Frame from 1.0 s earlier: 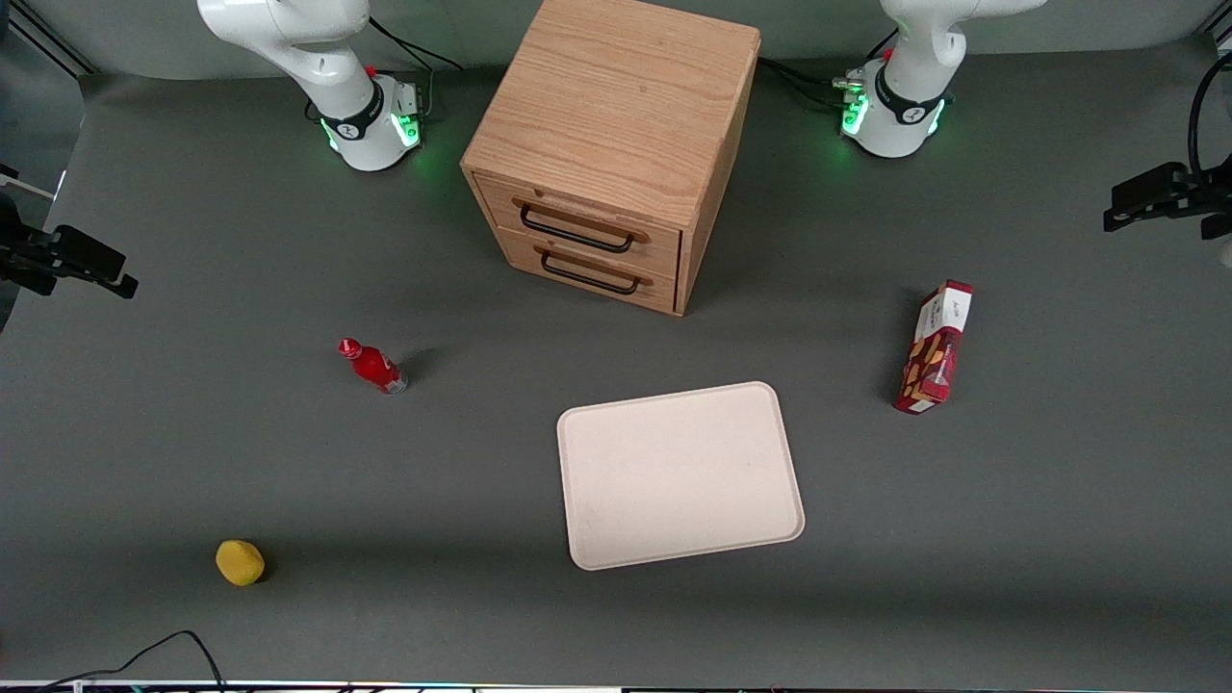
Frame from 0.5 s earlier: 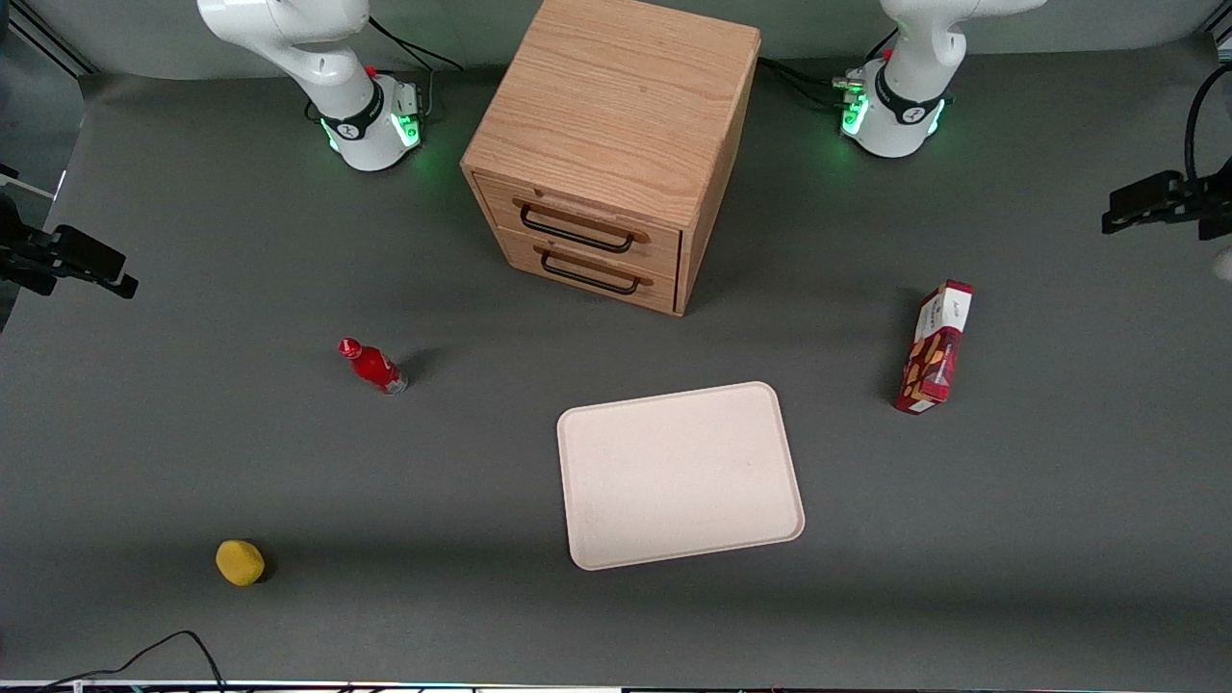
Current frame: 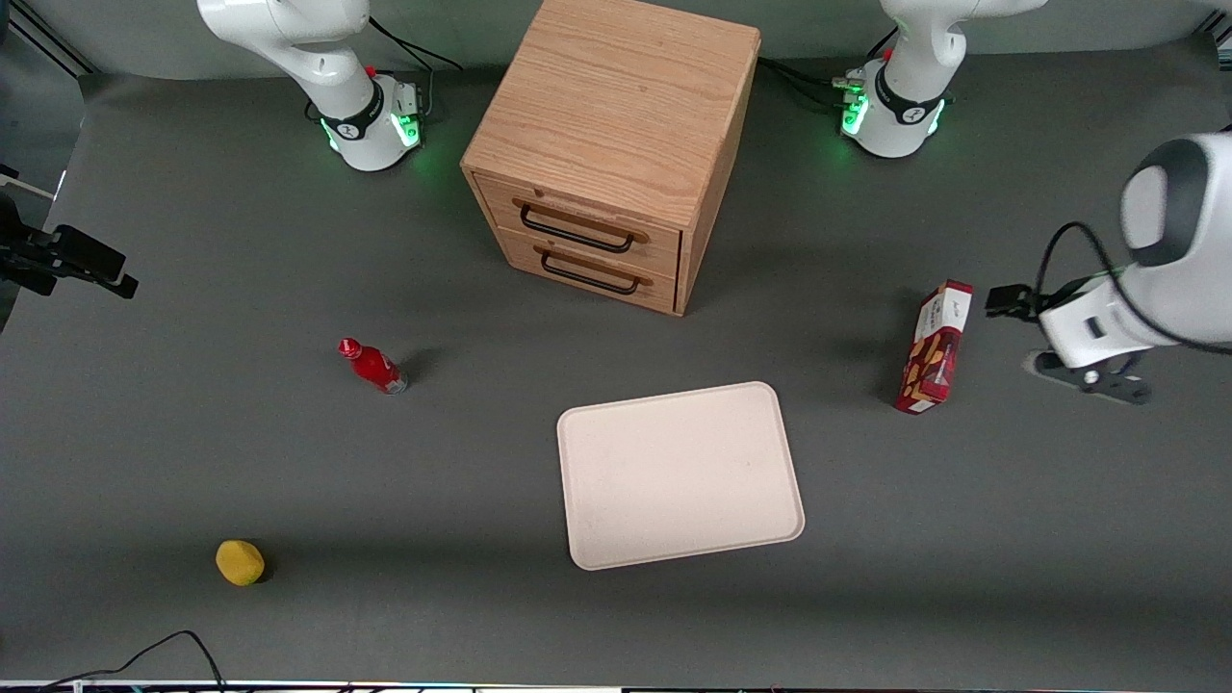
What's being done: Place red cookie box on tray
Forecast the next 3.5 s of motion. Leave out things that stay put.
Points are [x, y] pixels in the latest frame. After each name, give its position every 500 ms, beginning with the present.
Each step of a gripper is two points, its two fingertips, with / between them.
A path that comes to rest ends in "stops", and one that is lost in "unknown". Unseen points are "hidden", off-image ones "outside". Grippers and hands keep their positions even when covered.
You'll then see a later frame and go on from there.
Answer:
red cookie box: [934, 346] [934, 346] [939, 348] [948, 344] [843, 393] [772, 441] [766, 450] [766, 450]
gripper: [991, 311]/[1054, 331] [922, 341]/[972, 358] [930, 351]/[940, 354] [968, 348]/[977, 350] [811, 394]/[820, 393] [763, 455]/[774, 453] [793, 428]/[849, 415] [996, 281]/[1077, 277]

